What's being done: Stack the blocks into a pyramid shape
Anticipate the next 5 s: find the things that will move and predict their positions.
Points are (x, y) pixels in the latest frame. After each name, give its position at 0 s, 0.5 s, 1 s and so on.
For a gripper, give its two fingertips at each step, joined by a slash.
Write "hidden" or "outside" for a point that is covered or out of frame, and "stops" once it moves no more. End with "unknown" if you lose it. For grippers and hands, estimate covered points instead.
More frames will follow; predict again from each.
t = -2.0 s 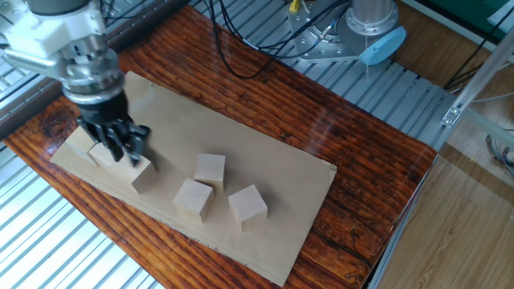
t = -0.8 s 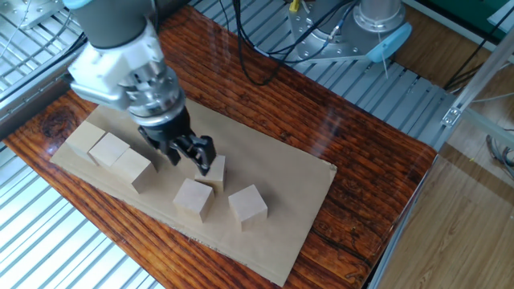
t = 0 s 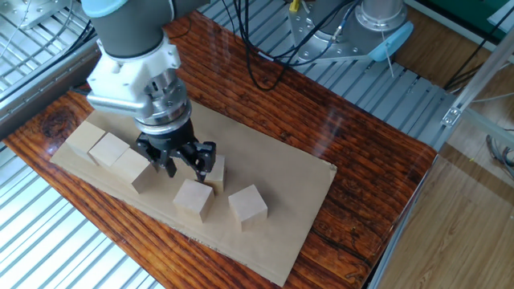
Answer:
tan wooden cube: (210, 172) (210, 172) (210, 172) (210, 172) (210, 172) (210, 172) (210, 174) (207, 176) (200, 177) (204, 174) (183, 166)
gripper: (203, 178)/(174, 173) (219, 185)/(189, 182) (218, 176)/(189, 174) (220, 168)/(184, 167) (226, 162)/(189, 162) (235, 162)/(199, 162) (232, 169)/(197, 168) (224, 176)/(189, 173) (214, 181)/(189, 179) (215, 179)/(197, 177) (190, 167)/(184, 166)

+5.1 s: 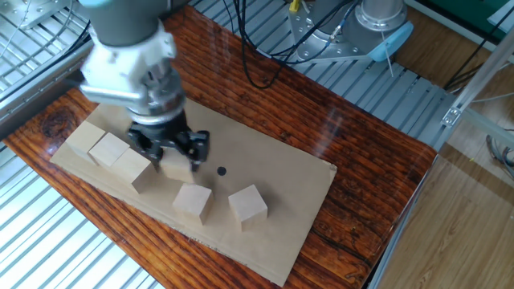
tan wooden cube: (179, 164) (162, 168) (144, 169) (131, 165) (98, 139) (83, 129) (79, 131) (81, 134) (86, 134) (89, 135) (90, 134)
gripper: (181, 166)/(179, 166) (151, 171)/(150, 170) (146, 176)/(145, 176) (120, 165)/(119, 164) (92, 137)/(92, 137) (78, 128)/(78, 128) (75, 135)/(74, 135) (79, 142)/(78, 141) (85, 141)/(84, 141) (90, 141)/(81, 136) (96, 142)/(79, 134)

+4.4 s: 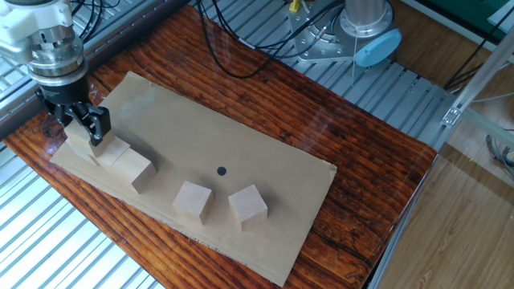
gripper: (87, 140)/(84, 139) (95, 141)/(79, 134) (100, 143)/(76, 133) (104, 144)/(71, 131) (105, 141)/(72, 128) (104, 134)/(71, 121) (112, 132)/(87, 120) (145, 155)/(131, 145) (187, 191)/(159, 172) (198, 205)/(167, 189) (207, 200)/(172, 189)

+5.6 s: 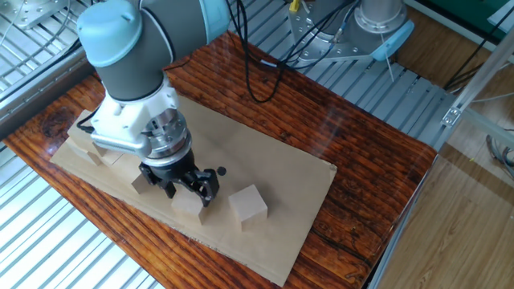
pale wooden cube: (190, 203) (186, 203) (158, 182) (131, 159) (124, 148) (121, 147) (118, 148) (113, 149) stops
gripper: (206, 202)/(176, 195) (188, 202)/(183, 200) (161, 180)/(161, 180) (133, 154)/(132, 154) (124, 143)/(124, 143) (122, 144)/(121, 144) (119, 145)/(119, 145) (114, 146)/(113, 146) (110, 145)/(110, 145) (112, 145)/(107, 142) (118, 148)/(101, 139)

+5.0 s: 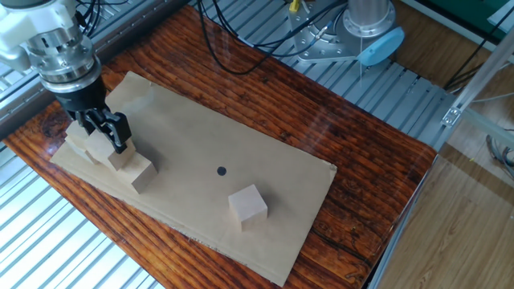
pale wooden cube: (109, 149) (114, 150) (119, 151) stops
gripper: (117, 147)/(103, 139) (120, 148)/(101, 138) (123, 146)/(97, 132) (123, 144)/(93, 129) (121, 137)/(111, 132) (132, 130)/(132, 130) (136, 143)/(136, 143) (126, 158)/(126, 157) (123, 161)/(123, 161) stops

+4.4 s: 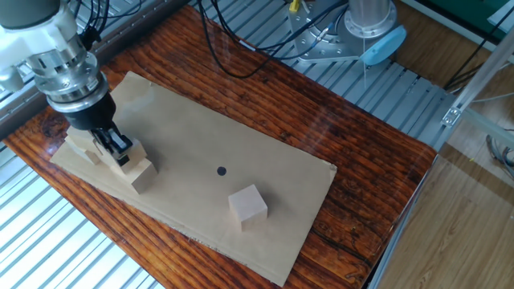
gripper: (123, 161)/(123, 161) (124, 161)/(123, 161) (131, 165)/(130, 165) (146, 152)/(145, 152) (125, 118)/(125, 117) (92, 97)/(91, 97) (74, 97)/(73, 97) (73, 107)/(73, 107) (79, 114)/(79, 114) (88, 117)/(88, 117) (87, 116)/(83, 115)

